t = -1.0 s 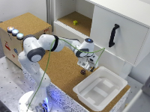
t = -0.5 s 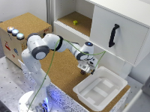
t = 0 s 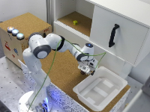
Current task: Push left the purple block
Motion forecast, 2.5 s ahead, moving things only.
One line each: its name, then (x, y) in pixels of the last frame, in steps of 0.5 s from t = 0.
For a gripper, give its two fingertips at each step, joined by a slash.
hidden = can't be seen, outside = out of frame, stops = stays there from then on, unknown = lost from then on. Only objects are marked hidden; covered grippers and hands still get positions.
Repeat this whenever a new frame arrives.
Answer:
purple block: (83, 72) (82, 72) (80, 70) (77, 69) (75, 68) (74, 67)
gripper: (88, 71)/(88, 71) (86, 71)/(86, 71) (83, 69)/(83, 69) (79, 67)/(79, 67) (77, 67)/(77, 67) (75, 67)/(75, 67)

